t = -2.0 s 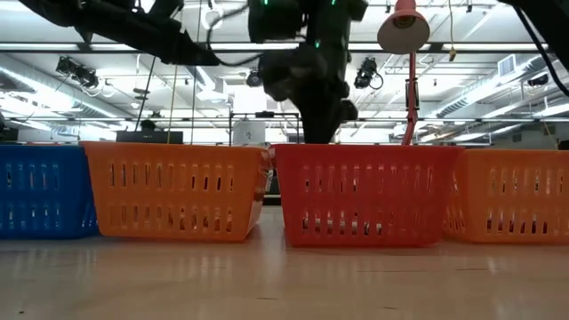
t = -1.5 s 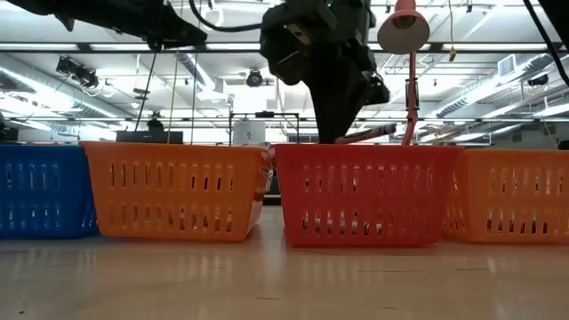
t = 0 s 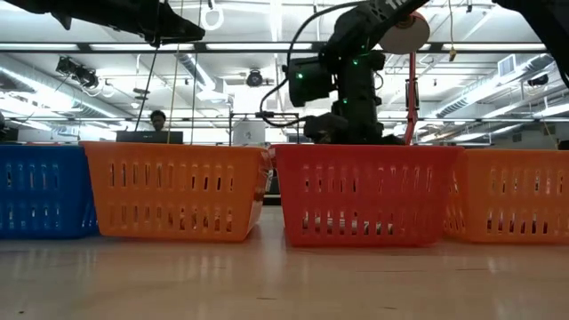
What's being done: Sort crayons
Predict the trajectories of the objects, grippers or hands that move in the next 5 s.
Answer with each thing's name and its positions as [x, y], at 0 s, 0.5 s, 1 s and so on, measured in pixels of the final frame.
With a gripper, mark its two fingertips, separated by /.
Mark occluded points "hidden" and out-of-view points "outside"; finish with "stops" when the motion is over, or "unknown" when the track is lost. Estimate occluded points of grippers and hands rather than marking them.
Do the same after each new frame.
robot's left gripper: [203, 36]/[205, 32] [203, 36]/[205, 33] [203, 36]/[205, 33] [203, 36]/[205, 33] [203, 36]/[205, 33] [203, 36]/[204, 33] [204, 42]/[205, 40] [242, 91]/[245, 89] [247, 99]/[249, 98] stops
robot's right gripper: [357, 192]/[370, 194] [361, 208]/[375, 210] [353, 212]/[366, 214] [353, 214]/[359, 213] [358, 214]/[356, 212] [357, 212]/[356, 211] [344, 196]/[344, 195] [326, 191]/[325, 191] [331, 211]/[331, 210] [340, 209]/[340, 208] [344, 207]/[344, 205]

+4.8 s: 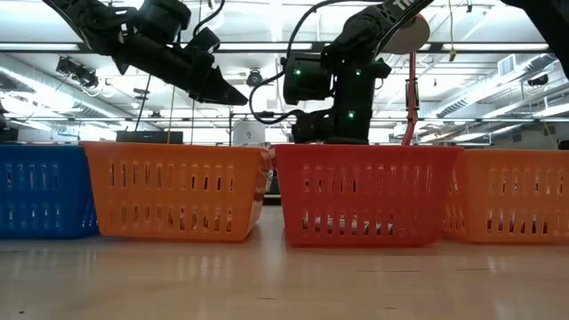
robot's left gripper: [246, 102]/[248, 101] [246, 102]/[248, 101] [245, 105]/[246, 104] [245, 106]/[246, 105] [241, 142]/[234, 140] [245, 166]/[240, 165] [257, 160]/[254, 158] [256, 160]/[255, 159] [247, 167]/[247, 166] [192, 113]/[190, 110] [148, 80]/[142, 76]
robot's right gripper: [339, 208]/[339, 206] [346, 200]/[346, 197] [340, 208]/[339, 205] [346, 215]/[346, 214] [327, 203]/[327, 202] [291, 180]/[291, 180] [271, 168]/[271, 167] [265, 164]/[266, 164] [281, 156]/[283, 155] [317, 161]/[318, 160] [306, 139]/[309, 138]

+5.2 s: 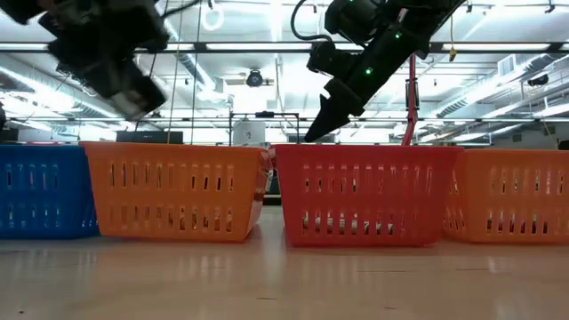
gray marker: hidden hidden hidden hidden hidden hidden hidden hidden [275, 146] [271, 134] [270, 134]
robot's left gripper: [114, 100]/[109, 95] [58, 128]/[53, 121] [77, 146]/[52, 117] [179, 146]/[166, 142] [184, 142]/[171, 139] [208, 125]/[195, 122] [231, 128]/[225, 126] [247, 141]/[241, 142] [257, 135]/[253, 136] [261, 130]/[257, 131] [260, 130]/[260, 130]
robot's right gripper: [306, 140]/[308, 138] [306, 140]/[308, 139] [307, 141]/[308, 141] [340, 175]/[343, 175] [354, 209]/[356, 208] [356, 214]/[357, 214] [343, 204]/[343, 204] [310, 173]/[310, 173] [284, 148]/[284, 149] [267, 131]/[267, 132] [265, 130]/[266, 130]

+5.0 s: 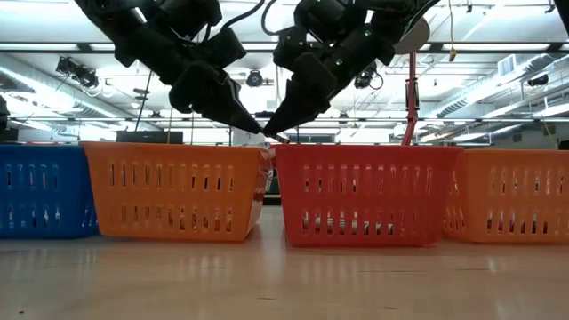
gray marker: [270, 134] [240, 134] [119, 122] hidden hidden hidden hidden hidden hidden hidden hidden
red marker: hidden hidden hidden hidden hidden hidden hidden hidden hidden [180, 124] [141, 118]
robot's left gripper: [260, 130]/[260, 130] [230, 126]/[228, 126] [110, 98]/[104, 93] [100, 123]/[85, 115] [168, 143]/[154, 141] [198, 175]/[196, 176] [215, 196]/[214, 199] [207, 216]/[207, 216] [204, 211]/[204, 211] [205, 139]/[205, 138] [122, 120]/[120, 119]
robot's right gripper: [265, 130]/[266, 130] [289, 105]/[289, 109] [290, 122]/[290, 125] [286, 119]/[287, 122] [286, 118]/[286, 122] [280, 116]/[281, 119] [282, 119]/[283, 121] [282, 119]/[283, 122] [283, 121]/[284, 124] stops

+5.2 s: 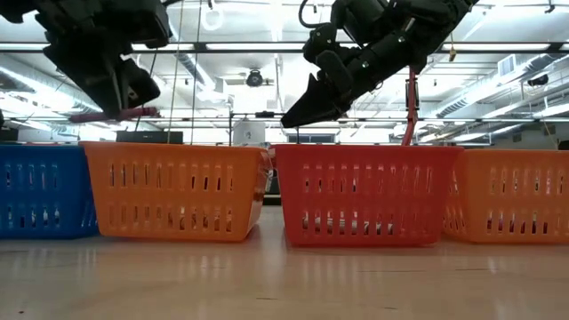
red marker: [115, 115] [227, 82] [307, 90] [388, 97] [429, 116] hidden hidden hidden hidden hidden hidden
robot's left gripper: [119, 117]/[117, 115] [232, 81]/[231, 80] [327, 66]/[327, 66] [401, 75]/[401, 74] [435, 114]/[435, 115] [434, 121]/[427, 133] [364, 108]/[359, 114] [269, 128]/[264, 131] [197, 178]/[194, 179] [153, 198]/[154, 199] [155, 209]/[157, 209]
robot's right gripper: [283, 121]/[284, 124] [325, 125]/[327, 126] [351, 106]/[354, 108] [354, 64]/[358, 68] [365, 61]/[368, 65] [365, 62]/[369, 66] [369, 83]/[372, 87] [335, 120]/[338, 121] [327, 114]/[330, 115] [326, 113]/[330, 114] [341, 101]/[344, 102]

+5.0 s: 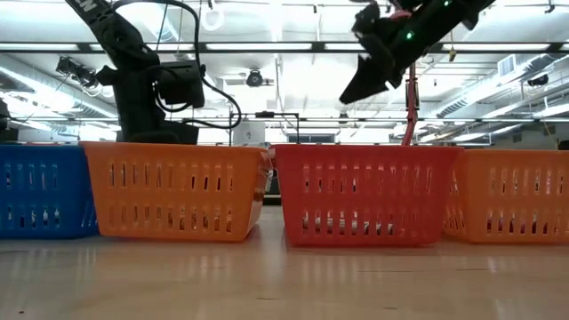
robot's left gripper: [155, 209]/[157, 209] [156, 206]/[159, 205] [213, 182]/[206, 186] [212, 203]/[200, 209] [215, 195]/[200, 200] [212, 213]/[199, 215] [199, 212]/[197, 212] [226, 182]/[225, 183] [320, 141]/[319, 143] [396, 110]/[395, 112] [431, 120]/[430, 123]
robot's right gripper: [341, 101]/[344, 102] [345, 104]/[349, 105] [341, 99]/[344, 100] [337, 95]/[340, 97] [335, 92]/[338, 94] [334, 88]/[336, 91] [335, 89]/[337, 91] [342, 97]/[345, 99] [362, 91]/[366, 93] stops

